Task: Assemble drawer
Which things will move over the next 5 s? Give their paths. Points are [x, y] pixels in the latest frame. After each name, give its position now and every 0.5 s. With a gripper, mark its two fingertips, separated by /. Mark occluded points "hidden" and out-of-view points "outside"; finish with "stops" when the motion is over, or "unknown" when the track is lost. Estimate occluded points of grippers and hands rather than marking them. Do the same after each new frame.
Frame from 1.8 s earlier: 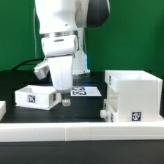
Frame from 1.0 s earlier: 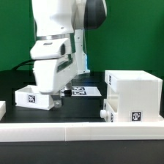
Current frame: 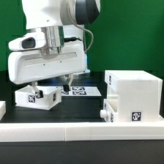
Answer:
white drawer with knob: [38, 97] [38, 97] [38, 97] [38, 97] [38, 97] [38, 97] [38, 97] [40, 97] [42, 98] [53, 98] [56, 95]
gripper: [42, 97]/[64, 92] [38, 89]/[64, 85] [40, 86]/[65, 84] [41, 86]/[63, 85] [43, 93]/[64, 92] [43, 97]/[64, 97] [45, 101]/[67, 101] [53, 101]/[60, 101] [59, 101]/[61, 101] [71, 99]/[73, 98] [73, 94]/[74, 94]

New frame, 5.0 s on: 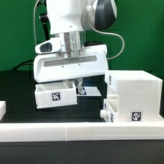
white drawer with knob: [56, 95] [60, 94] [68, 95] [74, 96] [79, 95] [83, 92] [85, 92] [86, 93] [89, 96] [91, 97] [92, 97]
gripper: [73, 94]/[74, 94] [72, 94]/[74, 93] [72, 95]/[73, 95] [73, 95]/[73, 95] [73, 94]/[73, 94] [74, 92]/[74, 92] [76, 93]/[76, 92] [77, 92]/[77, 92] [79, 95]/[79, 94] stops

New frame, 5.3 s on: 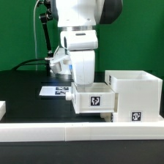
white drawer with knob: [93, 97] [97, 98] [101, 98] [102, 98] stops
gripper: [80, 96]/[80, 96] [85, 96]/[85, 96] [89, 97]/[89, 96] [90, 97]/[90, 96] [91, 98]/[90, 95] [94, 95]/[91, 89] [79, 80]/[78, 74] [72, 84]/[71, 77] [74, 98]/[71, 90] [65, 103]/[63, 94] [69, 106]/[67, 96]

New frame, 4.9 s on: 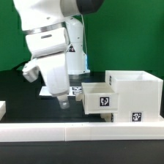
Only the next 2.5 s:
white drawer with knob: [102, 98] [105, 98] [107, 98] [114, 97] [127, 97] [128, 97]
gripper: [65, 106]/[63, 96] [79, 104]/[76, 94] [81, 105]/[78, 95] [98, 105]/[93, 95] [105, 106]/[99, 95] [105, 105]/[99, 95]

